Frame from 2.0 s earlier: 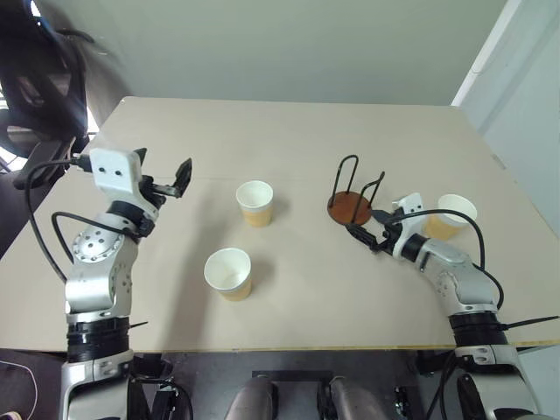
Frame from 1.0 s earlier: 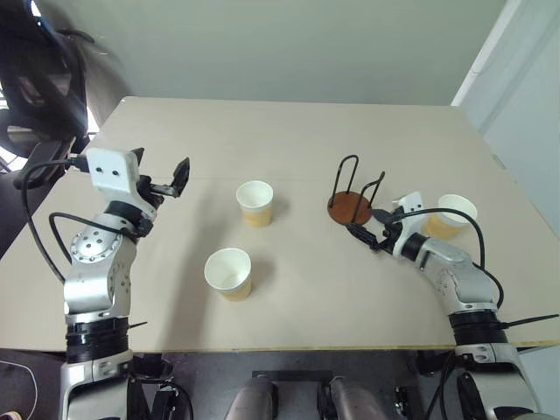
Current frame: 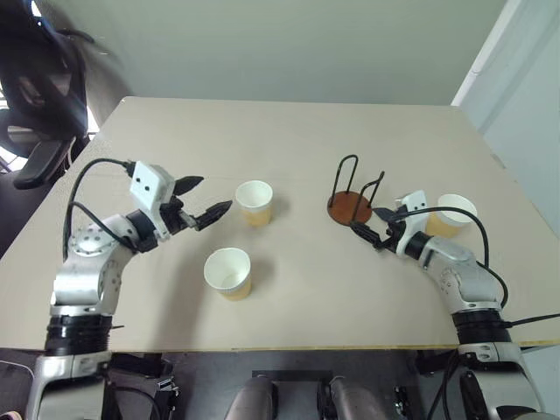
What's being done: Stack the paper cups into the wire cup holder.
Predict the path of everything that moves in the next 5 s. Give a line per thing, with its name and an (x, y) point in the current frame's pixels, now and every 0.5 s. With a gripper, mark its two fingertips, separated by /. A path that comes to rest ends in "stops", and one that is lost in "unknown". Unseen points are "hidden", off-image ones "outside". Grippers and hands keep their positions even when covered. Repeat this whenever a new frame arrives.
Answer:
wire cup holder with wooden base: (353, 196) (353, 196) (353, 196) (353, 196) (353, 195) (345, 200) (330, 209) (323, 227) (319, 240) stops
left gripper: (204, 178)/(232, 201) (228, 171)/(245, 203) (229, 173)/(245, 205) (226, 175)/(243, 205) (225, 179)/(242, 208) (224, 183)/(240, 212) (222, 184)/(236, 213) (218, 184)/(232, 214) stops
right gripper: (372, 208)/(349, 222) (372, 208)/(349, 222) (368, 201)/(346, 217) (361, 198)/(337, 212) (354, 196)/(346, 201) (346, 201)/(343, 206) (337, 211)/(333, 216) (331, 230)/(328, 235) (327, 243)/(324, 249) (328, 241)/(326, 257) (330, 240)/(328, 264)

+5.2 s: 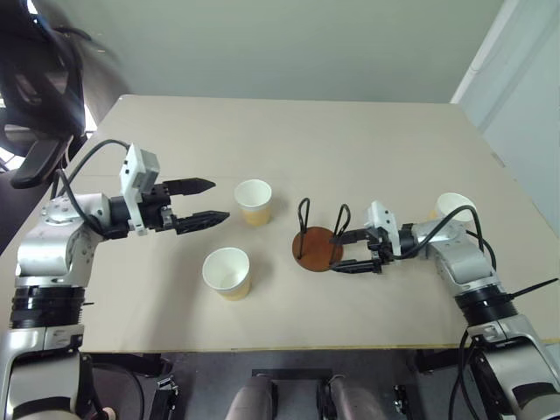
left gripper: (215, 185)/(230, 213) (215, 184)/(230, 213) (215, 184)/(230, 213) (216, 179)/(231, 209) (218, 173)/(233, 205) (222, 173)/(236, 209) (226, 174)/(234, 211) (230, 175)/(233, 214) (231, 176)/(231, 216) (232, 178)/(229, 217) (238, 177)/(230, 216)
right gripper: (331, 239)/(329, 267) (329, 230)/(328, 256) (327, 219)/(324, 242) (339, 215)/(335, 239) (353, 211)/(349, 235) (361, 208)/(358, 231) (361, 205)/(358, 229) (361, 203)/(358, 227) (361, 200)/(359, 225) (364, 196)/(363, 222) (368, 194)/(366, 220)

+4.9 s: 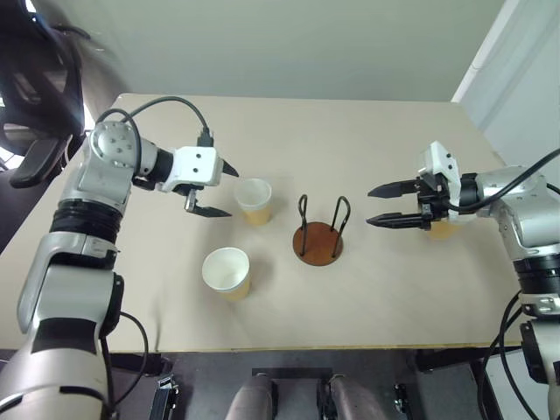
tan and white paper cup: (255, 203) (255, 203) (255, 203) (255, 203) (255, 203) (249, 198) (250, 183) (271, 155) (303, 142) (324, 150) (334, 167)
left gripper: (239, 176)/(232, 215) (235, 184)/(225, 221) (242, 178)/(234, 215) (245, 184)/(235, 220) (254, 188)/(245, 224) (248, 193)/(244, 217) (250, 190)/(249, 202) (269, 164)/(270, 177) (297, 149)/(300, 165) (315, 156)/(319, 173) (325, 170)/(328, 188)
right gripper: (367, 194)/(366, 220) (369, 194)/(367, 220) (369, 194)/(367, 220) (369, 194)/(367, 220) (369, 195)/(367, 221) (370, 195)/(368, 222) (373, 196)/(371, 223) (376, 199)/(374, 225) (377, 203)/(376, 230) (385, 199)/(386, 226) (401, 198)/(403, 227)

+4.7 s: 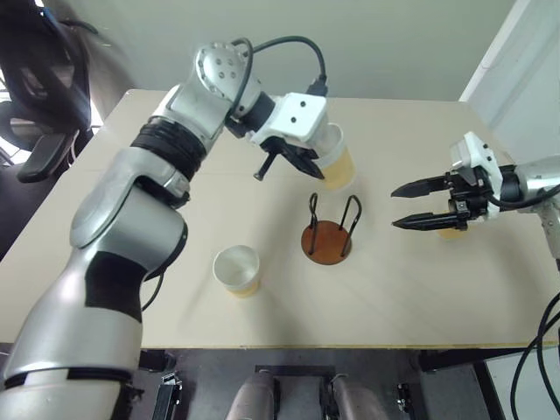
tan and white paper cup: (331, 156) (337, 174) (328, 182) (323, 184) (327, 212) (328, 224) (327, 224) stops
left gripper: (320, 161)/(325, 178) (328, 176)/(330, 194) (319, 183)/(320, 201) (315, 186)/(315, 203) (329, 181)/(309, 211) (332, 147)/(317, 187) (313, 132)/(308, 172) (304, 146)/(299, 186) (307, 155)/(300, 199) (305, 154)/(299, 198) (295, 162)/(288, 206)
right gripper: (390, 195)/(391, 223) (409, 200)/(411, 229) (411, 199)/(413, 228) (409, 195)/(411, 224) (409, 195)/(411, 224) (409, 193)/(410, 221) (414, 192)/(413, 219) (433, 199)/(431, 226) (452, 207)/(452, 234) (454, 209)/(450, 236) (454, 216)/(448, 233)

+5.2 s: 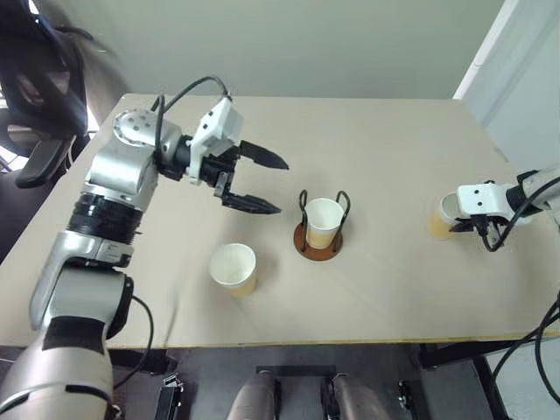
wire cup holder with wooden base: (320, 230) (319, 230) (317, 230) (315, 231) (312, 232) (307, 232) stops
tan and white paper cup: (324, 222) (323, 223) (321, 223) (318, 224) (313, 225) (309, 225) (304, 226) (301, 227) (301, 227) (301, 227) (307, 228)
tan and white paper cup: (454, 215) (419, 192) (395, 171) (362, 167) (344, 157) (333, 177) (318, 180) (303, 184) (303, 183) (305, 197) (312, 196)
left gripper: (289, 168)/(282, 211) (278, 172)/(270, 213) (271, 174)/(264, 215) (269, 180)/(263, 220) (273, 185)/(267, 223) (274, 184)/(268, 222) (273, 184)/(267, 222) (271, 184)/(265, 222) (270, 182)/(263, 221) (271, 184)/(264, 223) (271, 186)/(263, 225)
right gripper: (454, 220)/(448, 231) (426, 199)/(420, 213) (404, 179)/(396, 194) (372, 174)/(364, 191) (355, 163)/(348, 181) (344, 185)/(337, 201) (328, 187)/(322, 204) (314, 189)/(307, 207) (314, 188)/(307, 207) (315, 203)/(310, 219) (321, 204)/(318, 218)

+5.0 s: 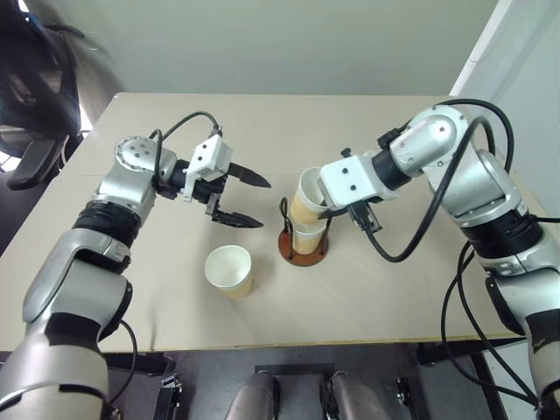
tan and white paper cup: (312, 196) (309, 215) (309, 218) stops
left gripper: (271, 186)/(263, 225) (270, 187)/(263, 226) (265, 182)/(258, 220) (260, 181)/(252, 219) (236, 201)/(222, 240) (235, 208)/(214, 248) (233, 233)/(201, 272) (231, 246)/(194, 284) (228, 257)/(189, 293) (231, 263)/(191, 299) (233, 266)/(193, 302)
right gripper: (321, 204)/(318, 218) (308, 194)/(331, 240) (334, 178)/(345, 226) (361, 173)/(363, 219) (370, 178)/(371, 221) (386, 183)/(389, 227) (394, 187)/(399, 230) (396, 188)/(402, 231) (396, 188)/(403, 232) (392, 192)/(401, 236) (386, 198)/(397, 244)

